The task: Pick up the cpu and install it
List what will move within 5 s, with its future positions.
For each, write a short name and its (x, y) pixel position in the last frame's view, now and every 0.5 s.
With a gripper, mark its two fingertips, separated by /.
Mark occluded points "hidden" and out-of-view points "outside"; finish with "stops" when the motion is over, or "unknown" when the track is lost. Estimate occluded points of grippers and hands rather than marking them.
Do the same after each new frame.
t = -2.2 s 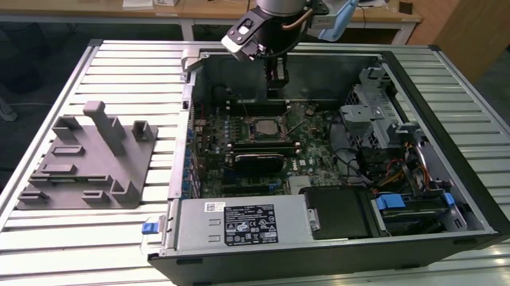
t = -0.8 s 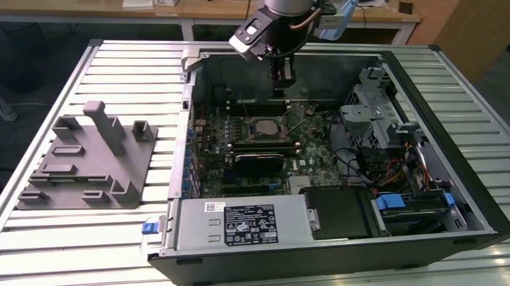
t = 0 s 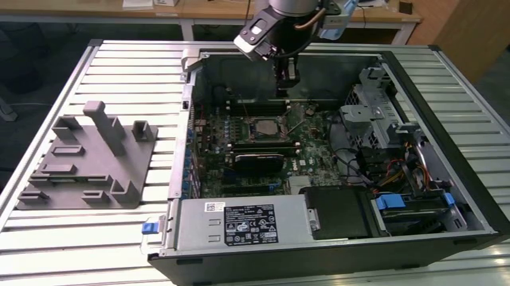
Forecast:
gripper: (280, 96)/(280, 96) (281, 96)/(281, 96) (284, 96)/(284, 96) (285, 98)/(285, 97) (286, 100)/(286, 100) (286, 102)/(286, 102) (287, 104)/(287, 104) (289, 105)/(289, 105) (294, 105)/(294, 105) (300, 105)/(300, 105) (306, 105)/(306, 105)

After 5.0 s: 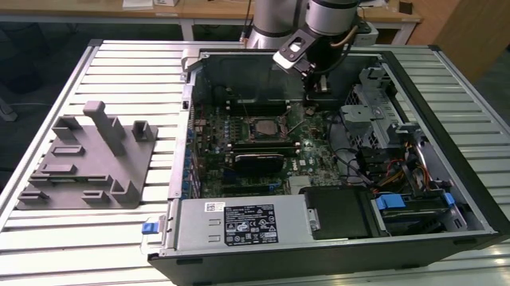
metal CPU socket lever: (296, 127) (296, 127) (296, 127) (296, 127) (295, 127) (293, 125) (289, 123) (284, 123) (280, 123) stops
gripper: (306, 105)/(306, 105) (310, 106)/(310, 106) (310, 109)/(310, 109) (310, 111)/(309, 111) (309, 111)/(309, 111) (304, 112)/(304, 111) (296, 112)/(296, 111) (287, 112)/(287, 112) (280, 112)/(280, 112) (275, 112)/(275, 112) (274, 114)/(274, 113)

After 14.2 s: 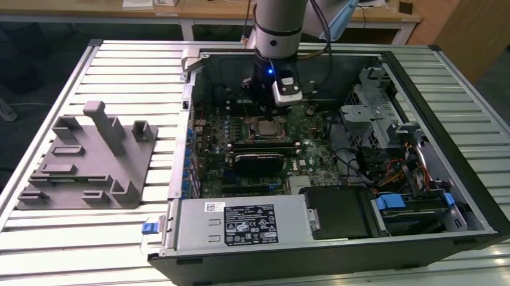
gripper: (268, 118)/(268, 118) (268, 118)/(268, 118) (268, 118)/(268, 118) (268, 118)/(268, 118) (268, 119)/(267, 119) (266, 119)/(266, 119) (262, 120)/(262, 120) (259, 120)/(259, 120) (258, 122)/(258, 122) stops

